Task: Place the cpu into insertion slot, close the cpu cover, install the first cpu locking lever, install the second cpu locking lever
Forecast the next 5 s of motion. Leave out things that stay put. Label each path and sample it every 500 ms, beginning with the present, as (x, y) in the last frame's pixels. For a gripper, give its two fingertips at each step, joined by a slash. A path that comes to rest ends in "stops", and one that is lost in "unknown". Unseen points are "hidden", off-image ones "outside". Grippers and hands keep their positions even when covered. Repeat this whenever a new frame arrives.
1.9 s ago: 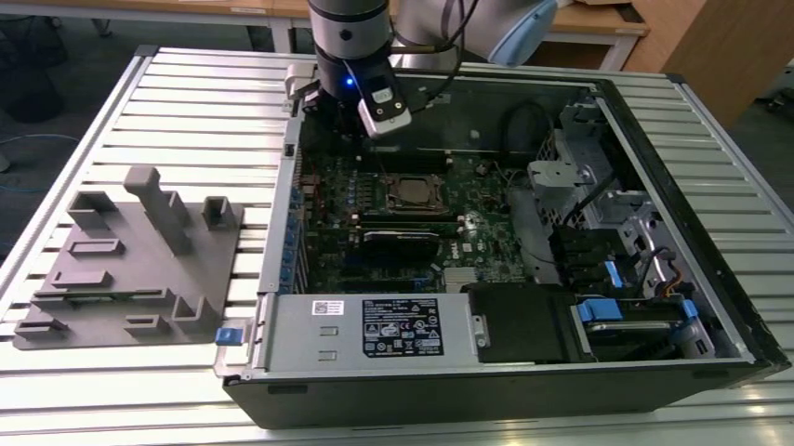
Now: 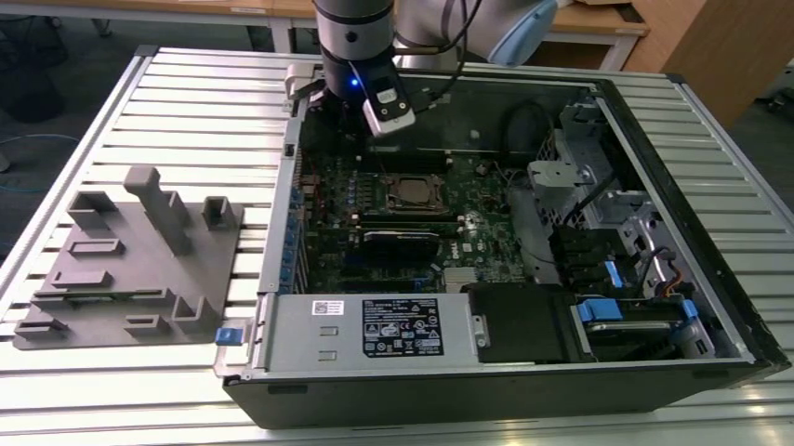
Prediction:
metal cpu locking lever: (378, 157) (378, 157) (378, 157) (378, 157) (380, 157) (382, 156) (385, 155) (387, 155) (389, 155) (394, 157) (406, 161)
gripper: (365, 159)/(365, 159) (365, 159)/(365, 159) (366, 159)/(366, 159) (369, 159)/(369, 159) (374, 159)/(374, 159) (379, 159)/(379, 159) (383, 159)/(382, 159) (383, 159)/(383, 159) (385, 159)/(385, 159) stops

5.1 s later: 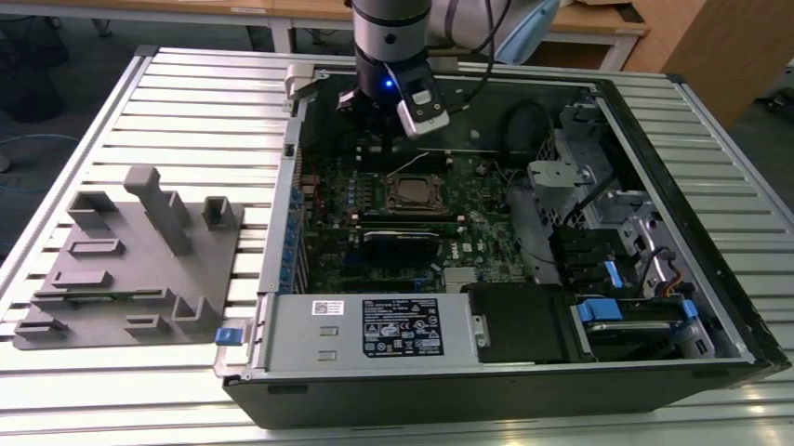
gripper: (389, 159)/(389, 159) (390, 159)/(390, 159) (391, 159)/(391, 159) (391, 159)/(391, 159) (394, 159)/(394, 159) (398, 159)/(398, 159) (402, 159)/(402, 159) stops

